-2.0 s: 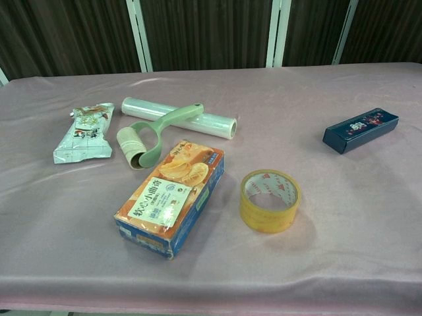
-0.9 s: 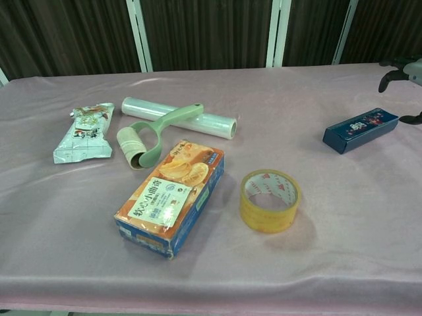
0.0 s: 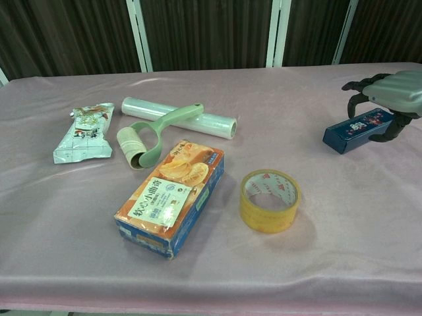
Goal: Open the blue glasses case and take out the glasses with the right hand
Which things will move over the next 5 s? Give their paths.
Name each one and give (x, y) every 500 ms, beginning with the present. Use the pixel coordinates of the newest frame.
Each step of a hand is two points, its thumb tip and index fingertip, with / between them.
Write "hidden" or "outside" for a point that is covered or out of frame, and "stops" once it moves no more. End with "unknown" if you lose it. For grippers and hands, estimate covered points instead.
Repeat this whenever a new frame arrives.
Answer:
blue glasses case: (360, 130) (360, 130) (359, 130) (359, 130) (361, 127) (361, 124) (354, 125) (354, 126) (351, 128) (344, 131) (306, 151)
right robot hand: (370, 138)/(351, 117) (361, 140)/(345, 122) (351, 139)/(338, 124) (349, 138)/(337, 125) (347, 120)/(338, 120) (336, 106)/(331, 105) (330, 112)/(310, 87) (371, 135)/(342, 103) (376, 154)/(350, 128) (359, 163)/(335, 138) (350, 196)/(318, 167)

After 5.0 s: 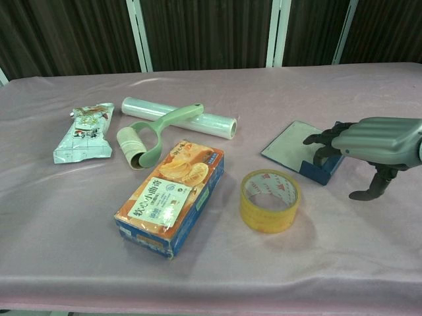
blue glasses case: (306, 151) (337, 174) (363, 182) (378, 173) (376, 171) (376, 170) (376, 170) (376, 172) (363, 151) (355, 152) (356, 153)
wire-framed glasses: hidden (349, 169) (366, 166) (367, 158) (366, 156) (366, 155) (366, 155) (366, 156) (353, 132) (347, 135) (356, 159)
right robot hand: (350, 196)/(318, 167) (421, 227)/(372, 190) (421, 201)/(414, 179) (419, 159)/(402, 144) (406, 141)/(388, 125) (380, 142)/(367, 129) (367, 145)/(359, 139) (363, 147)/(359, 140) (353, 122)/(349, 115) (346, 123)/(343, 114) (347, 125)/(344, 117)

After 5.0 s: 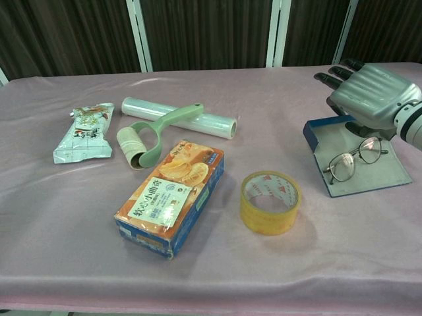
blue glasses case: (356, 153) (364, 137) (371, 126) (367, 130) stops
wire-framed glasses: (356, 159) (369, 176) (372, 180) (372, 180) (372, 180) (372, 180) (372, 180) (372, 180) (375, 181) (370, 174) (319, 153)
right robot hand: (347, 125)/(344, 117) (358, 112)/(354, 102) (367, 107)/(360, 93) (347, 117)/(328, 88) (386, 160)/(363, 140) (380, 171)/(365, 157) (377, 178)/(367, 168) (373, 179)/(371, 174) (374, 179)/(373, 176) (369, 171)/(368, 168) (317, 151)/(316, 147)

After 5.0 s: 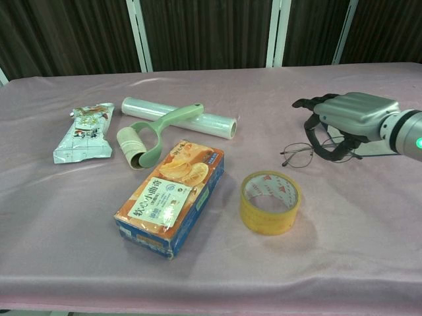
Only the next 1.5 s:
wire-framed glasses: (319, 153) (273, 146) (266, 152) (266, 152)
right robot hand: (317, 151)/(316, 147) (272, 145)/(271, 142) (253, 142)/(245, 130) (367, 93)/(369, 68)

